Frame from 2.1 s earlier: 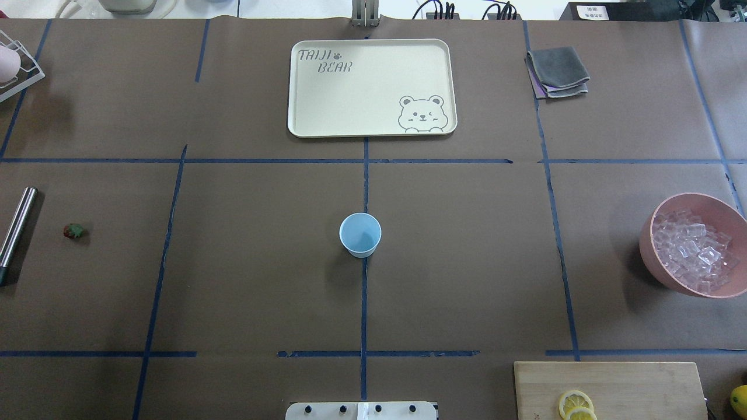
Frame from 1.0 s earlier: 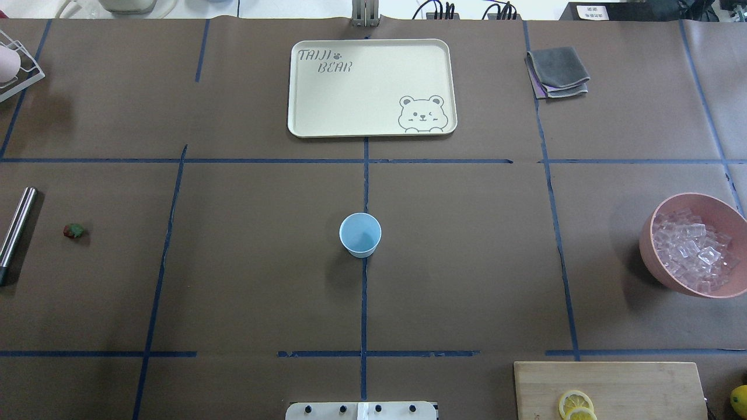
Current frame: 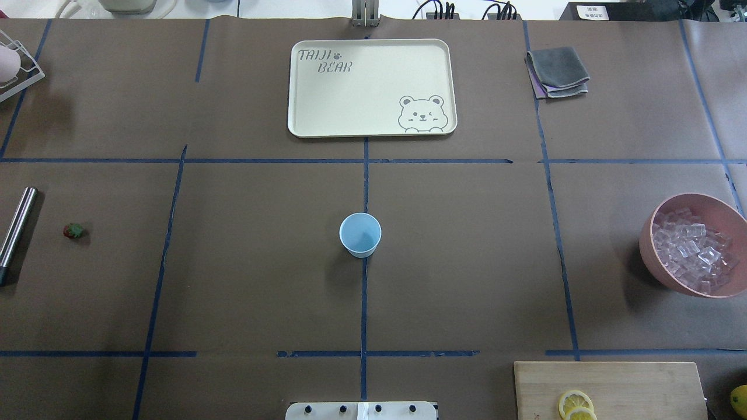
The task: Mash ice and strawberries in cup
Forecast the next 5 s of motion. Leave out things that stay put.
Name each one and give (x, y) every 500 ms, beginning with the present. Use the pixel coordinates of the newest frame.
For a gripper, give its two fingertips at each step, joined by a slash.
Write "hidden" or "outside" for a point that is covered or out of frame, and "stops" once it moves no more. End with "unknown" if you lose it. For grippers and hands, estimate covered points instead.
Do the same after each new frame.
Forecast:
clear ice cube: (689, 232) (689, 232) (689, 232) (689, 232) (689, 232) (690, 231) (694, 225) (665, 188) (594, 165) (492, 178) (394, 201)
robot's right gripper: outside (677, 179)/(721, 179) (669, 202)/(711, 201) (679, 226)/(719, 224) (684, 235)/(719, 232) (685, 235)/(706, 232) (694, 228)/(704, 227) (672, 186)/(683, 186) (597, 165)/(608, 164) (496, 170)/(507, 168) (391, 198)/(402, 198)

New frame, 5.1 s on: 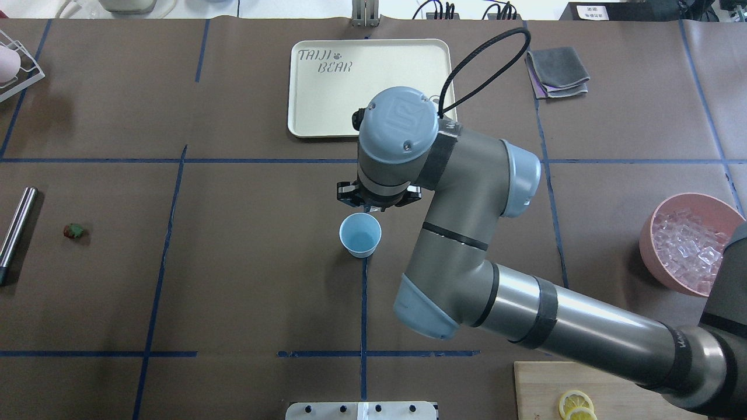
clear ice cube: (366, 208) hidden hidden (358, 241) stops
robot's right gripper: (370, 207)/(381, 207) (351, 233)/(362, 232) (340, 235)/(371, 234) (338, 222)/(386, 222) (399, 200)/(448, 197) (520, 196)/(566, 181) (631, 214)/(670, 193) (696, 243)/(729, 219) (696, 248)/(725, 226) (678, 249)/(703, 231) (676, 256)/(699, 240)

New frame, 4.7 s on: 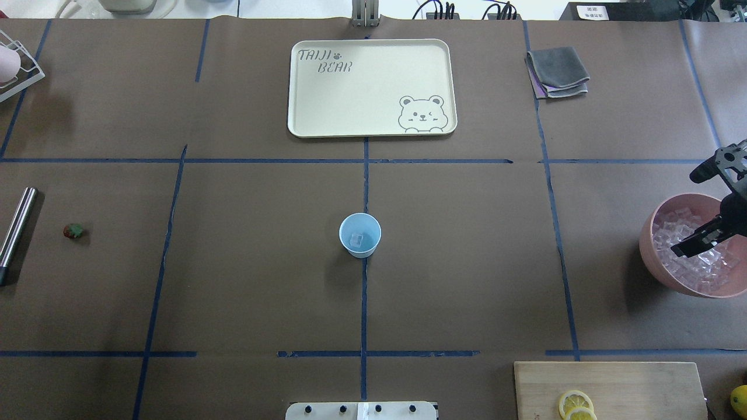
clear ice cube: (683, 258) (683, 258) (682, 256) (663, 222) (643, 188) (561, 167) (448, 190) hidden hidden hidden hidden
robot's right gripper: (675, 252)/(699, 235) (678, 258)/(699, 243) (680, 260)/(697, 249) (683, 253)/(691, 248) (671, 208)/(680, 203) (562, 162)/(573, 160) (438, 188)/(450, 188) (359, 222)/(370, 222) (349, 235)/(361, 235) (337, 235)/(377, 235) (335, 226)/(383, 227)

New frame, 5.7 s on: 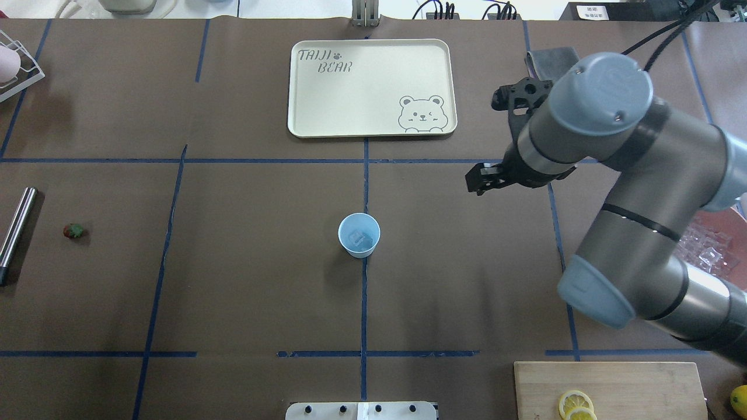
clear ice cube: (707, 264) (707, 264) (707, 264) (707, 264) (707, 264) (707, 264) (706, 260) (694, 244) (628, 205) (521, 187) (414, 208)
robot's right gripper: (477, 191)/(527, 185) (620, 187)/(664, 173) (708, 225)/(746, 202) (711, 251)/(743, 226) (702, 268)/(728, 244) (704, 272)/(726, 250) (706, 267)/(714, 260) (702, 254)/(710, 246) (637, 205)/(647, 202) (512, 186)/(524, 185) (406, 204)/(419, 205)

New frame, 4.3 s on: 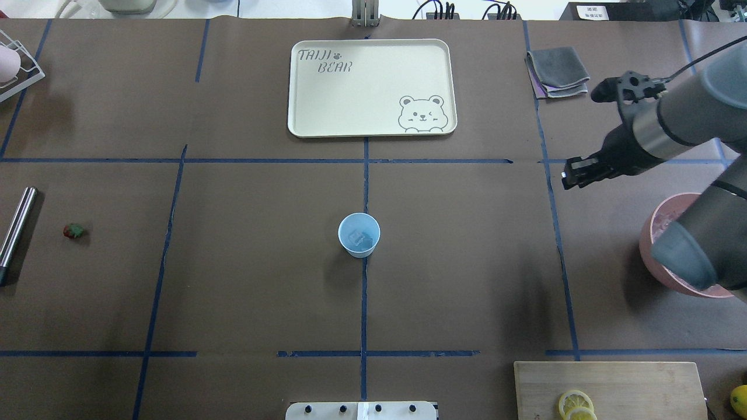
clear ice cube: (566, 181) (450, 197) (369, 226) hidden (360, 241) stops
robot's right gripper: (561, 186)/(572, 185) (441, 195)/(454, 194) (374, 224)/(387, 224) (356, 231)/(369, 232) (347, 230)/(363, 232) (338, 218)/(383, 221) (417, 150)/(466, 151) (567, 102)/(614, 94) (730, 116)/outside outside outside

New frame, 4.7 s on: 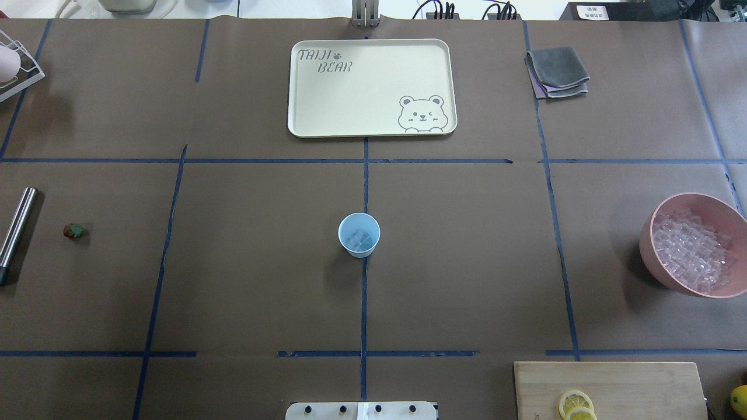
red strawberry: (74, 231) (74, 231) (74, 231) (74, 231) (74, 231) (75, 228) (125, 221) (194, 211) (263, 202) (308, 211) (342, 231)
robot's left gripper: outside outside/(17, 192) (17, 212)/(58, 221) (44, 225)/(82, 233) (53, 225)/(87, 232) (69, 228)/(83, 231) (89, 210)/(103, 214) (140, 175)/(157, 178) (249, 190)/(268, 189) (327, 214)/(346, 212) (351, 225)/(370, 222)

